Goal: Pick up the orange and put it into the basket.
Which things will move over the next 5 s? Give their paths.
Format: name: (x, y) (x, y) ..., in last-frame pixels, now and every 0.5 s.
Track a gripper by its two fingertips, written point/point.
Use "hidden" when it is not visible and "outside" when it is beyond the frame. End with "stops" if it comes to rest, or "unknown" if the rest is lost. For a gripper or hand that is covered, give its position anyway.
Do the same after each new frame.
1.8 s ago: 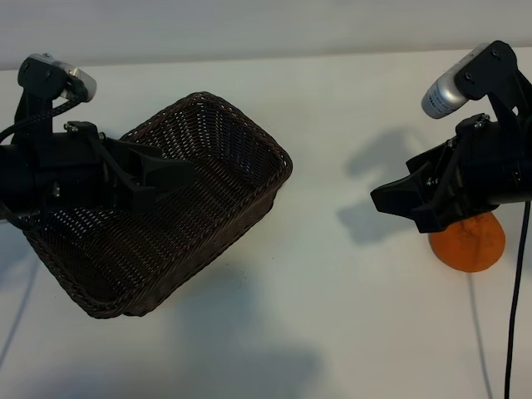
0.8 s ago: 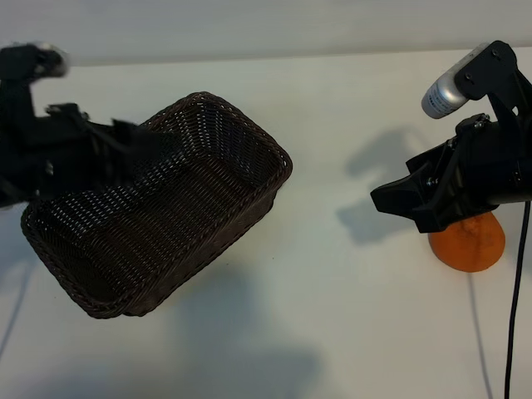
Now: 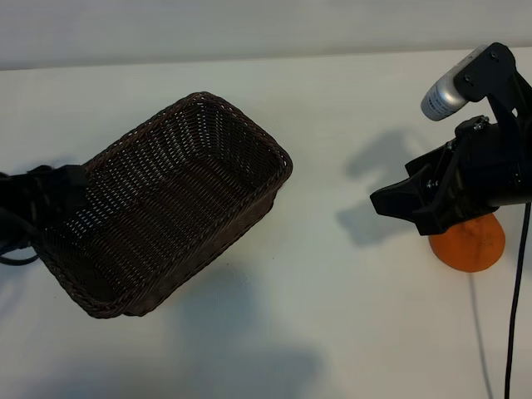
dark brown wicker basket: (158, 207) (158, 207) (158, 207) (158, 207) (158, 207) (158, 207) (166, 210) (175, 212) (184, 199) (203, 171) (228, 153)
robot's left gripper: (41, 220)/(80, 199) (46, 237)/(84, 213) (47, 264)/(85, 238) (47, 300)/(85, 274) (45, 283)/(82, 256) (63, 282)/(96, 257) (81, 269)/(90, 262) (74, 253)/(83, 247) (87, 247)/(97, 241) (96, 190)/(106, 186) (120, 165)/(129, 162)

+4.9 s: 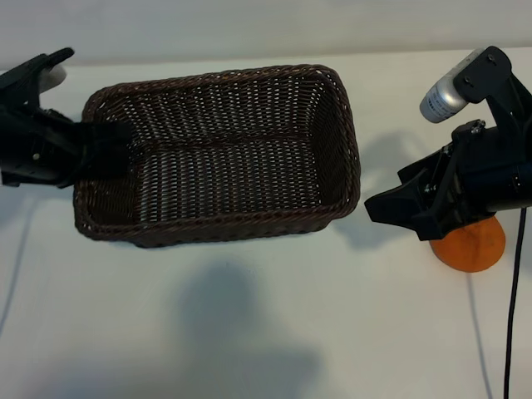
dark brown wicker basket: (218, 156) (249, 154) (261, 174) (262, 182) stops
robot's left gripper: (114, 171)/(123, 168) (162, 162)/(171, 160) (169, 179)/(177, 176) (166, 182)/(183, 177) (155, 194)/(190, 183) (142, 174)/(178, 164) (109, 144)/(149, 137) (113, 130)/(152, 122) (123, 130)/(161, 125) (91, 111)/(133, 108) (89, 114)/(131, 111)
robot's right gripper: (373, 209)/(400, 184) (373, 209)/(400, 184) (373, 209)/(400, 184) (373, 209)/(400, 184) (373, 209)/(400, 184) (373, 210)/(400, 185) (373, 210)/(400, 185) (374, 204)/(402, 179) (439, 177)/(477, 153) (466, 202)/(505, 180) (461, 213)/(499, 193)

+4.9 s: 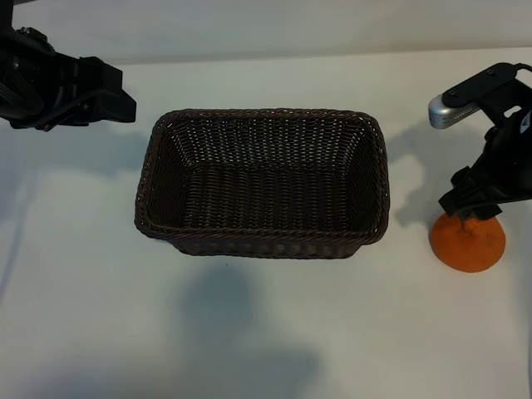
orange: (467, 239) (467, 239) (467, 239) (469, 237) (471, 234) (474, 197) (459, 150) (396, 143) (334, 168) (316, 190) (314, 207)
robot's right gripper: (463, 212)/(502, 192) (453, 216)/(491, 197) (455, 228)/(492, 211) (469, 226)/(478, 221) (472, 221)/(478, 218) (476, 186)/(483, 183) (486, 119)/(494, 116) (398, 118)/(404, 115) (330, 157)/(335, 153) (312, 180)/(316, 176) (289, 187)/(321, 165)

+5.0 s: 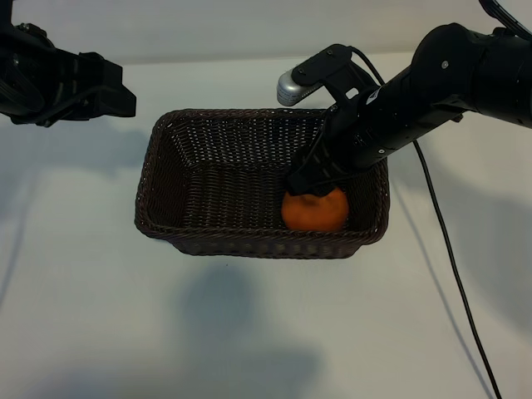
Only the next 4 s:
robot's right gripper: (290, 186)/(320, 166) (301, 168)/(334, 145) (353, 130)/(393, 106) (383, 124)/(426, 99) (389, 127)/(433, 102) (385, 126)/(428, 102) (379, 134)/(419, 108) (377, 131)/(417, 105) (375, 129)/(416, 103)

